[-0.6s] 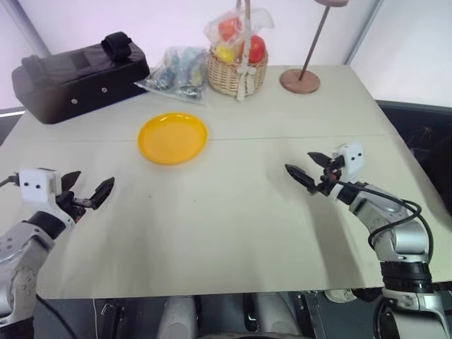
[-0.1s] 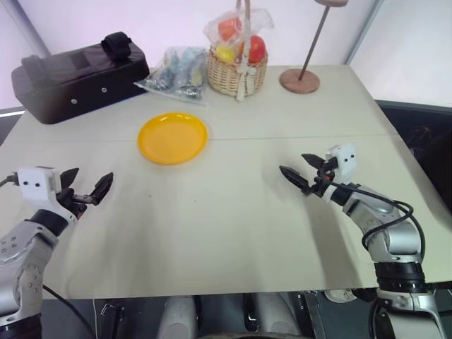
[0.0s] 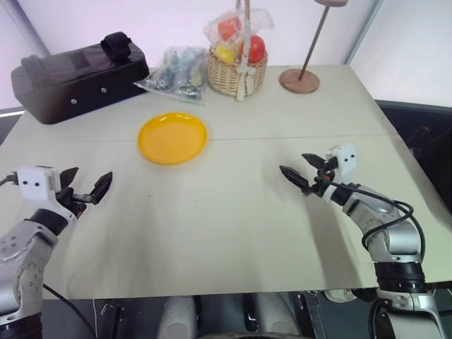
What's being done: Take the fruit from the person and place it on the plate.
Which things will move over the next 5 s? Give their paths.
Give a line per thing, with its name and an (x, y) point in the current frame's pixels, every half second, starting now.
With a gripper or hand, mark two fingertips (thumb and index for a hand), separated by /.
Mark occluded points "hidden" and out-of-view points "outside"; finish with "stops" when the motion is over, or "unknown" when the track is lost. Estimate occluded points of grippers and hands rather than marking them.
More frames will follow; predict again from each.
yellow pear: hidden hidden hidden (180, 78) (172, 88) (170, 88) (168, 102) (159, 108) (157, 114) (163, 124) (168, 134)
left gripper: (78, 167)/(112, 171) (78, 166)/(112, 170) (77, 166)/(111, 170) (77, 165)/(111, 169) (86, 159)/(118, 164) (129, 133)/(155, 146) (160, 119)/(184, 128) (156, 120)/(177, 123) (138, 121)/(160, 123) (119, 123)/(145, 127) (101, 125)/(131, 130)
right gripper: (279, 165)/(302, 154) (278, 165)/(301, 154) (278, 165)/(300, 153) (276, 166)/(298, 154) (270, 169)/(289, 152) (261, 164)/(274, 138) (256, 163)/(271, 138) (255, 162)/(273, 138) (256, 160)/(275, 136) (258, 156)/(277, 134) (259, 153)/(280, 132)
human hand: outside outside outside (179, 79)/(156, 69) (167, 87)/(149, 74) (165, 86)/(148, 76) (161, 102)/(144, 91) (228, 109)/(216, 97) outside outside outside

